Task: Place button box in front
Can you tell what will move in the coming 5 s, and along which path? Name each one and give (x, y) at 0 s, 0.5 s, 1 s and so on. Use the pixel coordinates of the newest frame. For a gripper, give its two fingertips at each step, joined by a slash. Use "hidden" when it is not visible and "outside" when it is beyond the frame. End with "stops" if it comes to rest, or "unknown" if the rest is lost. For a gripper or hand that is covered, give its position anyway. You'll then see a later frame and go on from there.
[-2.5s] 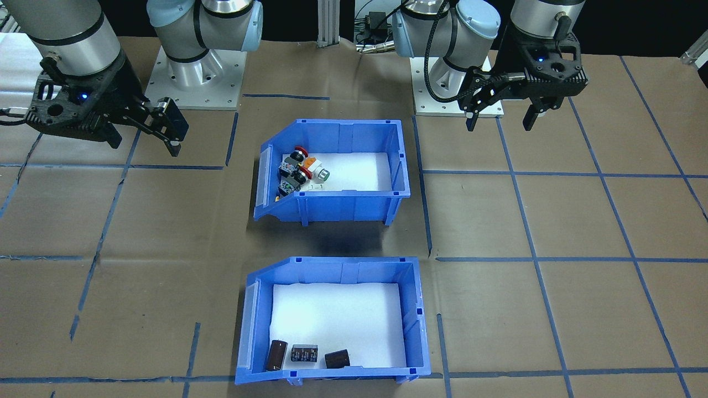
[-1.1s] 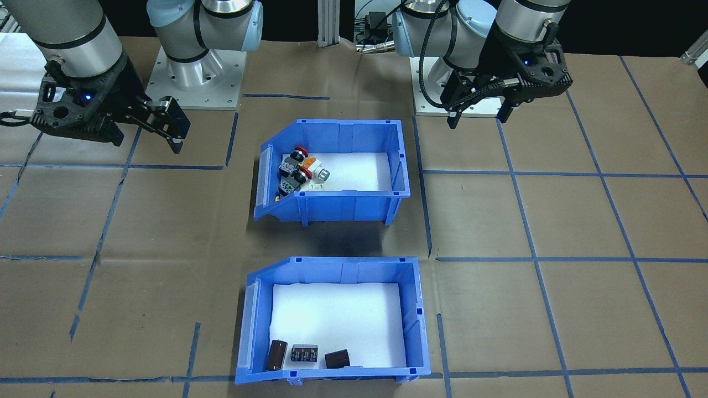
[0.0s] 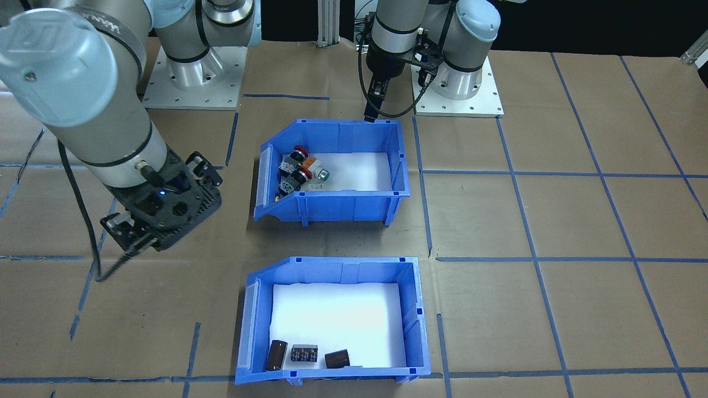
blue bin with push buttons: (333, 171) (333, 171) (333, 171) (344, 169) (364, 164) (384, 159) (398, 168) (411, 180) (421, 194) (393, 244) (365, 291)
blue bin with black capacitors: (334, 320) (334, 320) (334, 320) (334, 320) (334, 321) (334, 322) (265, 332) (178, 344) (93, 354) (74, 305) (58, 260)
robot's left gripper: (379, 89)/(370, 119) (364, 104)/(359, 132) (352, 131)/(351, 145) (343, 148)/(343, 148) (350, 141)/(350, 141) (380, 128)/(380, 128) (408, 123)/(408, 123) (419, 131)/(419, 131) (422, 158)/(422, 158) (411, 209)/(411, 209) (375, 249)/(375, 249)
robot's right gripper: (207, 205)/(157, 242) (280, 238)/(260, 291) (336, 241)/(333, 293) (348, 245)/(351, 293) (348, 263)/(349, 295) (347, 279)/(347, 281) (330, 299)/(330, 300) (228, 322)/(228, 324) (108, 306)/(108, 307) (65, 252)/(64, 254) (59, 209)/(59, 211)

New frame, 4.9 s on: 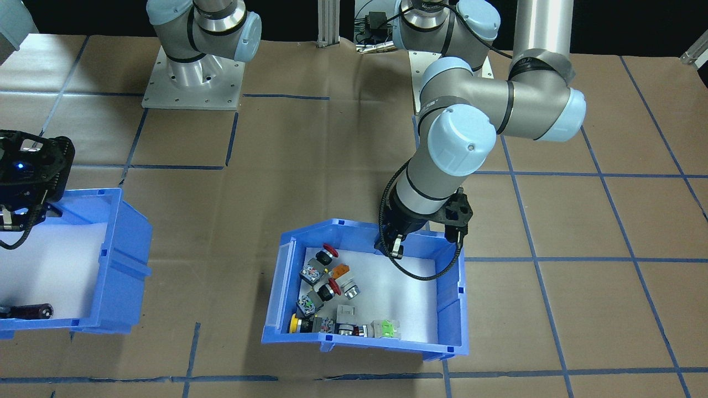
blue bin with push buttons: (368, 289) (343, 310) (333, 320) stops
blue bin with black capacitors: (58, 262) (63, 249) (77, 234) (96, 218) (131, 201) (166, 184) (202, 175) (238, 172) (275, 170) (286, 171) (289, 173)
robot's left gripper: (380, 245)/(380, 245) (346, 270)/(346, 270) (345, 253)/(344, 295) (367, 236)/(366, 279) (421, 196)/(406, 239) (490, 175)/(446, 196) (514, 173)/(459, 173) (530, 169)/(474, 166) (544, 167)/(486, 164) (553, 174)/(494, 173) (555, 177)/(495, 176)
robot's right gripper: (59, 211)/(58, 213) (68, 199)/(67, 201) (88, 187)/(87, 189) (112, 175)/(111, 177) (137, 159)/(136, 161) (180, 142)/(180, 144) (222, 134)/(222, 136) (268, 135)/(268, 137) (299, 134)/(299, 136) (300, 138)/(299, 140) (303, 128)/(302, 147)

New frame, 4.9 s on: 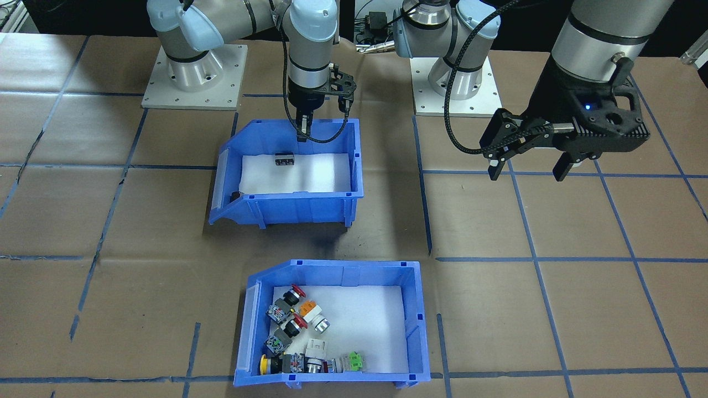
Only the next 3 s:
robot's right gripper: (303, 132)/(302, 144) (305, 120)/(303, 148) (295, 117)/(287, 146) (245, 129)/(214, 160) (191, 128)/(139, 149) (175, 149)/(119, 148) (181, 152)/(126, 146)

